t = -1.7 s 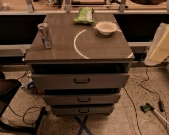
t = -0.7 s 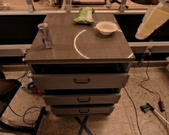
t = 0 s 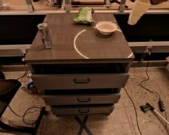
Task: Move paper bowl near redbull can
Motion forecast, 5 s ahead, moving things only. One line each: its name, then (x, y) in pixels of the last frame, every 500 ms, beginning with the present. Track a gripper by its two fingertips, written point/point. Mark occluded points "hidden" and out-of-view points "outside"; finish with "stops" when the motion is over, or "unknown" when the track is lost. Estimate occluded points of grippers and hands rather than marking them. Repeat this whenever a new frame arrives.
white paper bowl: (107, 28) (107, 28) (107, 28) (107, 28) (107, 28) (107, 28) (107, 28) (107, 28) (106, 27) (107, 26) (109, 23)
robot gripper with yellow fingers: (131, 23)/(139, 4) (130, 25)/(137, 6) (129, 27)/(135, 9) (127, 29)/(133, 11) (125, 32)/(130, 15) (121, 36)/(127, 16) (116, 38)/(123, 14) (112, 38)/(120, 11) (111, 35)/(117, 17) (112, 31)/(114, 22) (112, 28)/(113, 25)

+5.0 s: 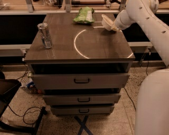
white paper bowl: (109, 23) (109, 18) (109, 12) (109, 7) (107, 4) (101, 7) (92, 20) (83, 33) (79, 40) (77, 44) (77, 45)
robot gripper with yellow fingers: (112, 28)/(113, 25) (113, 23)/(114, 19) (114, 18)/(114, 13) (114, 11)/(114, 7) (112, 8)/(112, 3) (109, 11)/(109, 6) (101, 25)/(101, 19) (93, 38)/(93, 33) (88, 45)/(88, 40) (87, 50)/(86, 43) (89, 54)/(84, 41)

